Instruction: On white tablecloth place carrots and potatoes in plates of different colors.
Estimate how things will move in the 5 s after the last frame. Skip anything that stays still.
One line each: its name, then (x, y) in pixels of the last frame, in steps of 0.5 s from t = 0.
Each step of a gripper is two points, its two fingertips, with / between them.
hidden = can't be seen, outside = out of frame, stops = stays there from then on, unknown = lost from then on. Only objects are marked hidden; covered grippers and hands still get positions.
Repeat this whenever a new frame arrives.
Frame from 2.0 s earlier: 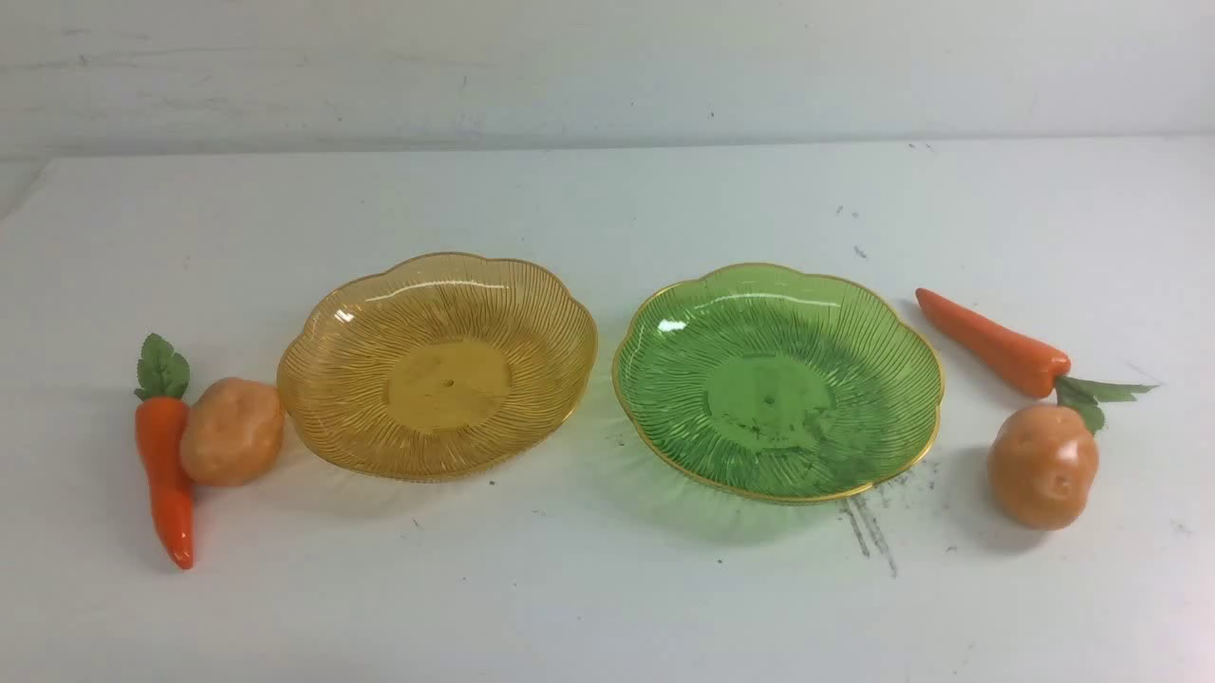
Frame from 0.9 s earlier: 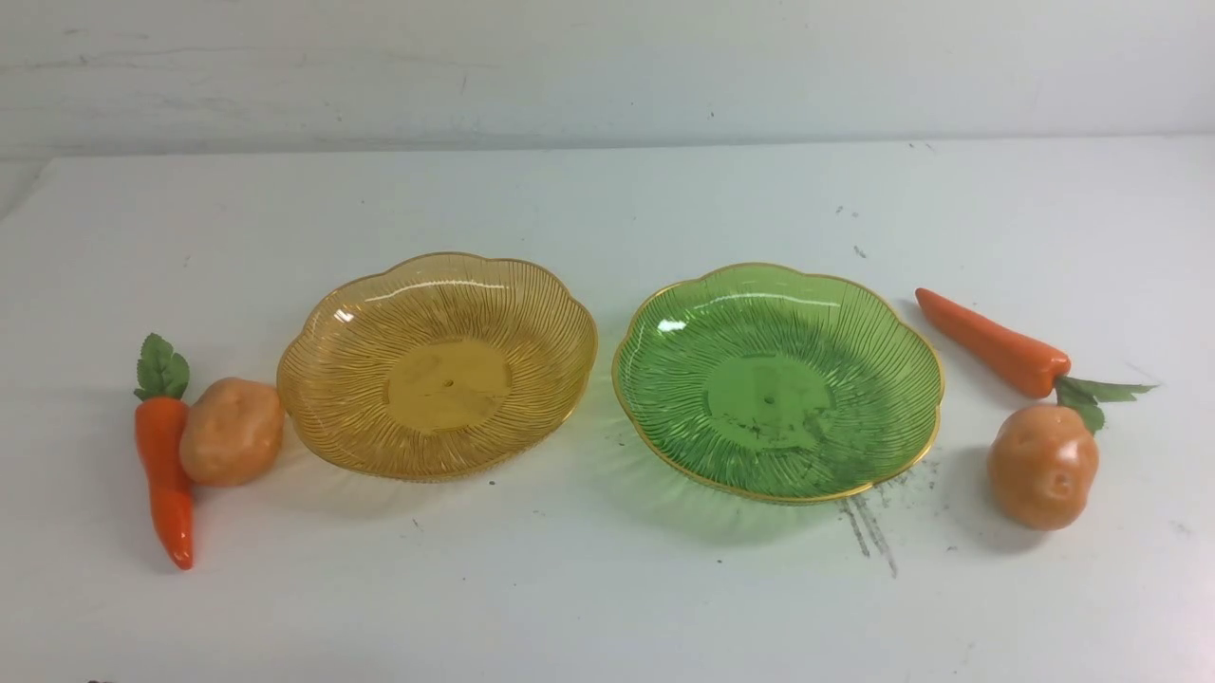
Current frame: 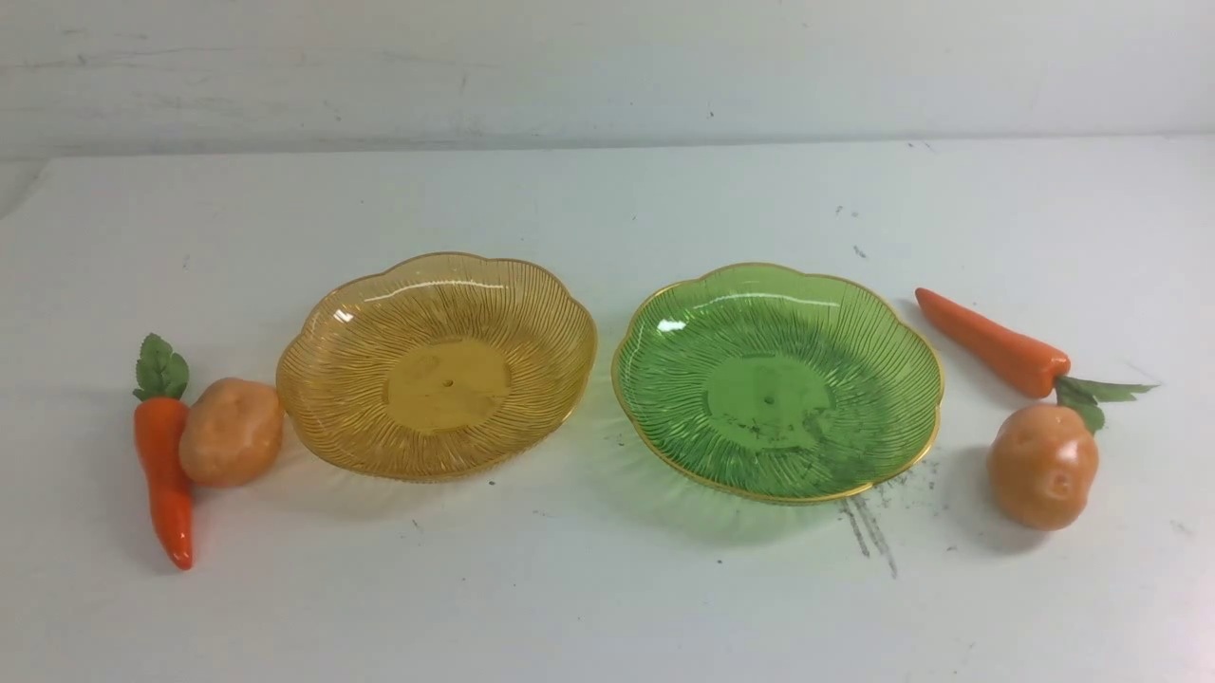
brown potato: (1042, 465) (1042, 465) (1042, 465) (1048, 439) (1054, 413) (1059, 387) (837, 372) (797, 415) (751, 407) (731, 387) (733, 408)
robot's left gripper: outside (241, 431)/(241, 431) (321, 417)/(321, 417) (573, 453)/(573, 453) (591, 479)/(591, 479) (590, 478)/(590, 478) (626, 375)/(626, 375) (597, 401)/(597, 401) (390, 392)/(390, 392) (366, 387)/(366, 387) (542, 377)/(542, 377)
robot's right gripper: outside outside outside (1096, 362)/(1174, 374) (980, 441)/(1082, 468) (997, 394)/(1080, 410) (779, 361)/(848, 370) (766, 376)/(852, 383) (968, 240)/(1027, 224) (1001, 346)/(1053, 347) (986, 381)/(1035, 382)

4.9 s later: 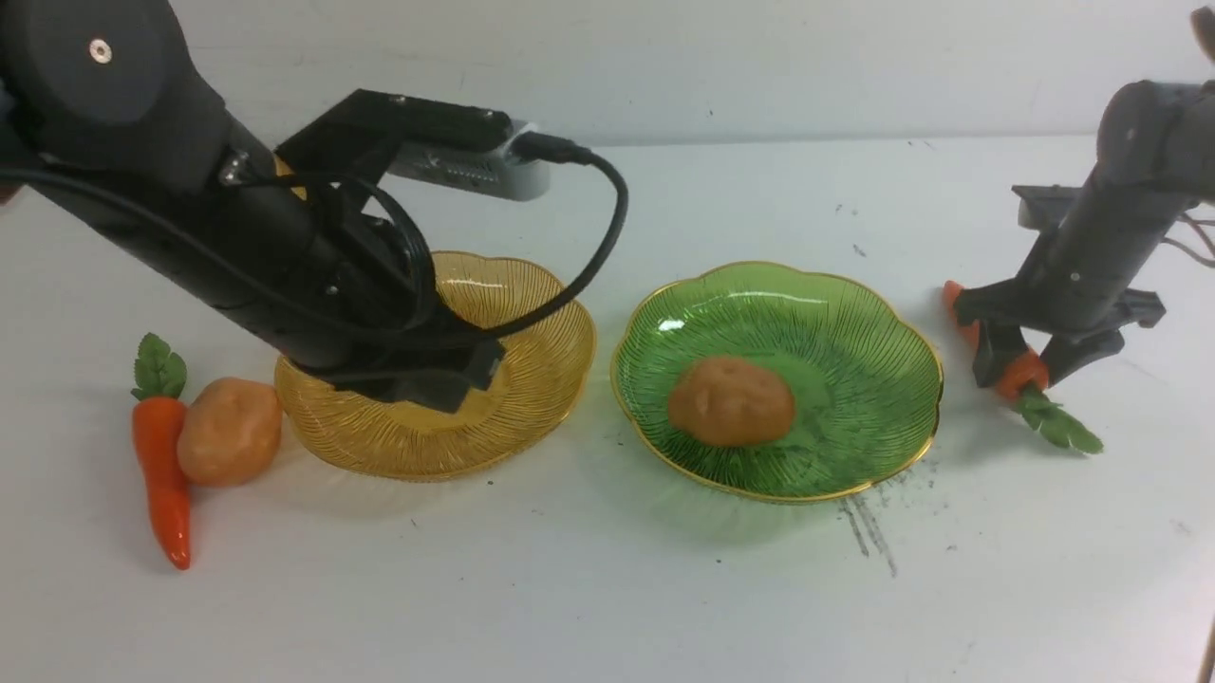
brown potato: (731, 400) (739, 425) (739, 421) (725, 409) (705, 409) stops
orange carrot with green leaves: (1012, 364) (986, 302) (672, 205) (518, 292) (439, 358) (428, 374) stops
brown potato: (232, 431) (232, 431) (232, 431) (232, 431) (232, 431) (232, 431) (232, 431) (232, 431) (227, 432) (206, 449) (295, 326)
robot's left gripper: (454, 398)/(454, 398) (635, 346)/(635, 346) (249, 267)/(249, 267) (223, 296)/(223, 296) (222, 304)/(222, 304) (129, 345)/(129, 345) (100, 351)/(119, 352) (154, 385)/(253, 392) (195, 421)/(284, 429) (186, 439)/(270, 449) (315, 262)/(403, 266)
robot's right gripper: (982, 379)/(1038, 380) (1008, 296)/(1061, 298) (603, 222)/(652, 233) (437, 308)/(483, 322) (429, 333)/(502, 358) (762, 141)/(767, 141) (1041, 184)/(1041, 184) (832, 361)/(832, 361) (823, 346)/(823, 346) (821, 334)/(821, 334) (891, 306)/(891, 306)

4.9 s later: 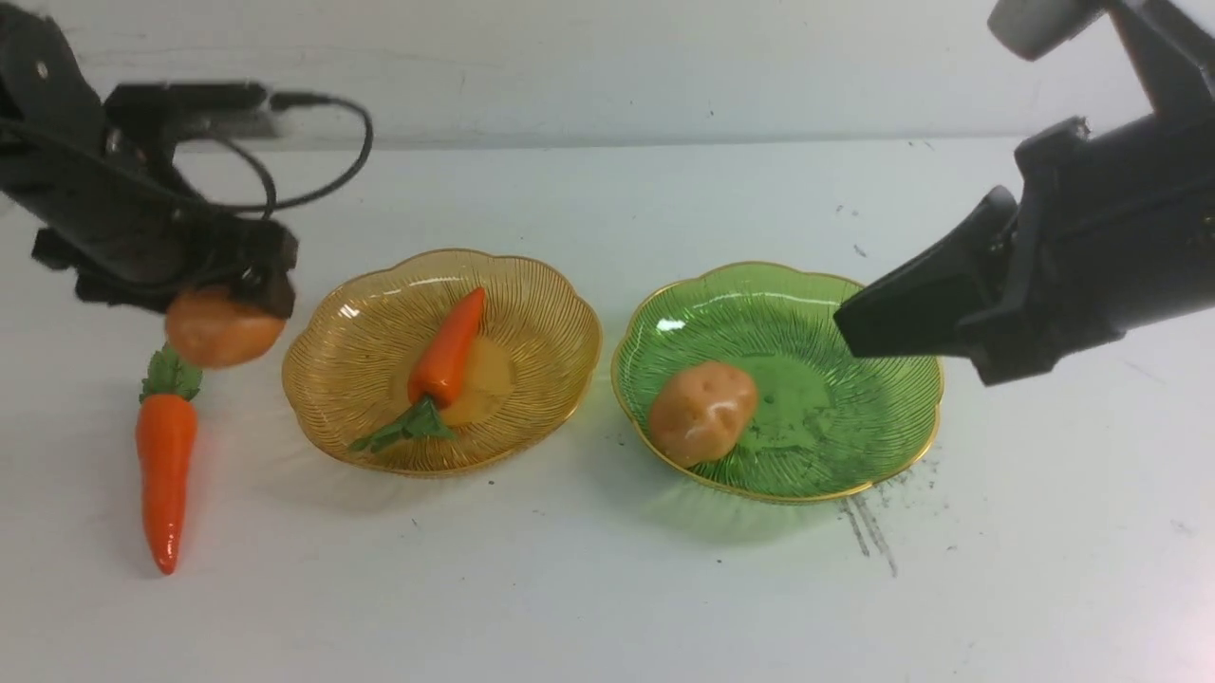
brown potato: (226, 319) (483, 346) (740, 372) (821, 390) (814, 402) (809, 417) (818, 415) (811, 391) (814, 401) stops
robot's left gripper: (203, 298)/(294, 301) (700, 310)/(782, 333) (815, 372)/(892, 397) (812, 350)/(895, 381) (776, 359)/(862, 382) (776, 360)/(864, 393) (772, 270)/(863, 310) (660, 160)/(681, 172) (170, 200)/(171, 200) (108, 401)/(133, 401) (111, 446)/(139, 441)
robot's right gripper: (858, 323)/(858, 323) (1095, 266)/(1095, 266) (1146, 294)/(1146, 294) (1121, 296)/(1121, 296) (1107, 298)/(1107, 298) (1185, 258)/(1185, 258) (1182, 257)/(1182, 257) (1028, 199)/(1028, 199) (753, 295)/(754, 295) (533, 402)/(533, 402) (538, 403)/(539, 403)

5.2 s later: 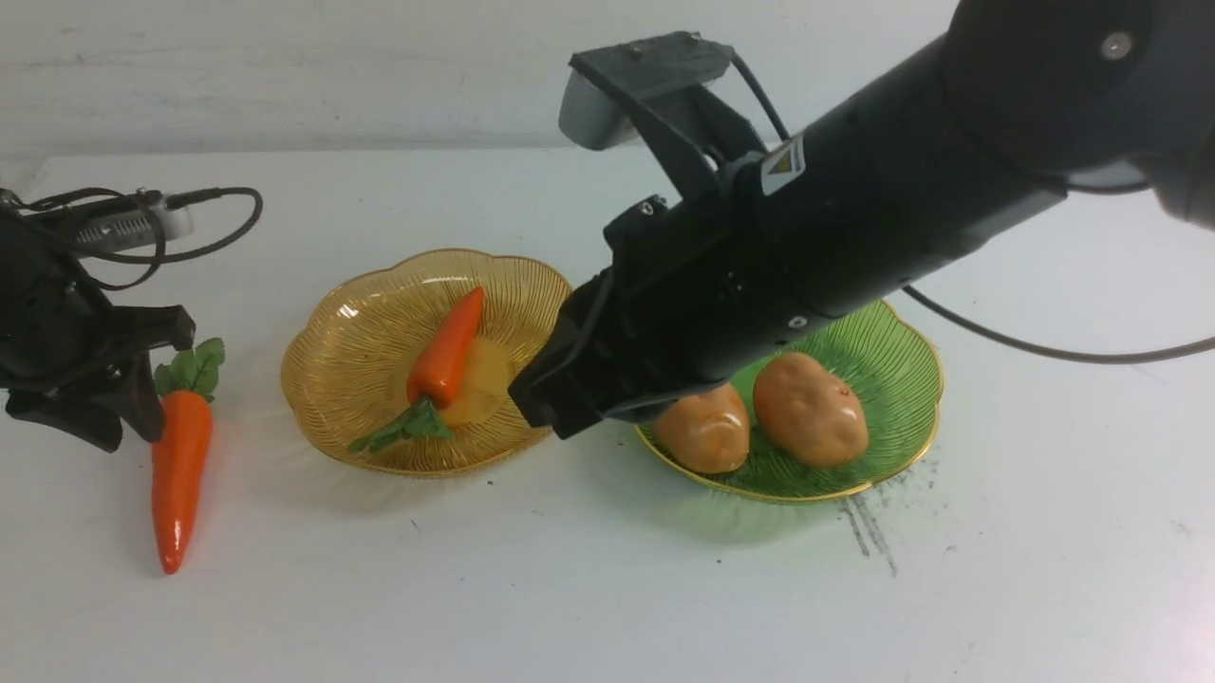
orange carrot with green leaves: (180, 448) (180, 448) (218, 316) (333, 271) (404, 306) (410, 338) stops
robot's left gripper: (116, 438)/(150, 432) (126, 457)/(225, 444) (156, 436)/(198, 431) (383, 263)/(418, 264) (355, 300)/(418, 311) (346, 175)/(351, 176) outside outside outside outside (35, 632)/(35, 632)
robot's right gripper: (533, 393)/(534, 392) (525, 390)/(526, 390) (532, 403)/(532, 402) (594, 329)/(595, 328) (685, 298)/(686, 298) (881, 124)/(881, 123) outside outside stops

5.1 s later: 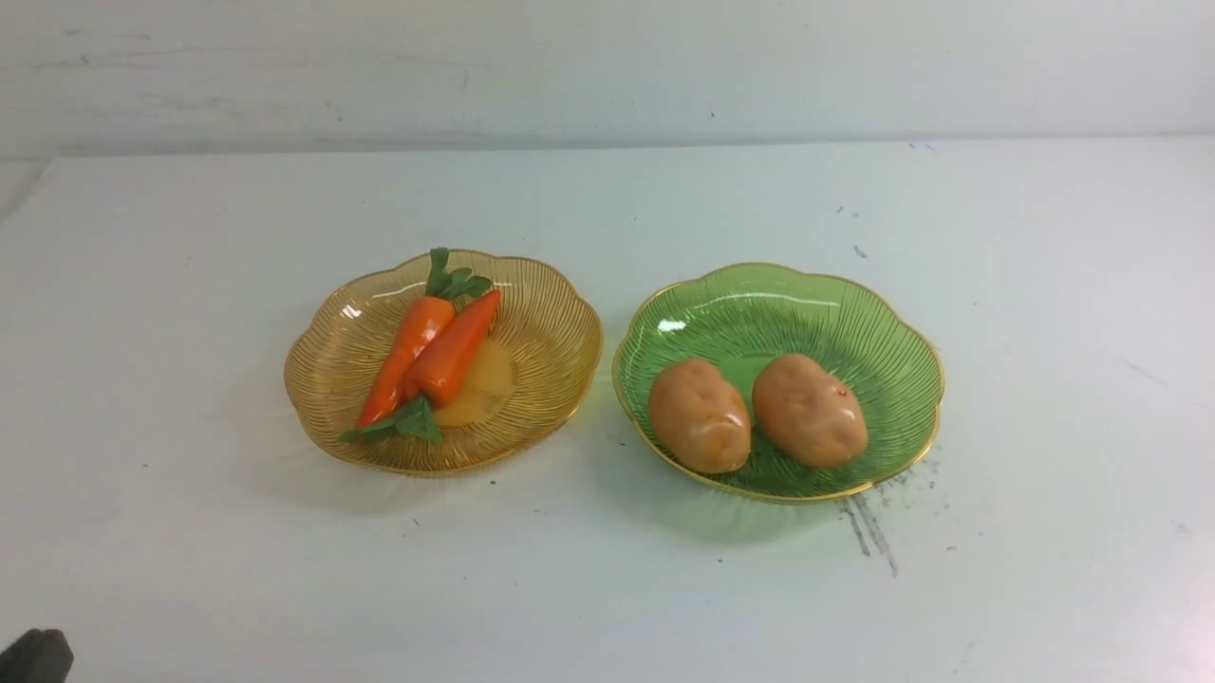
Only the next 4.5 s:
robot's left gripper: (52, 661)/(52, 661) outside stops

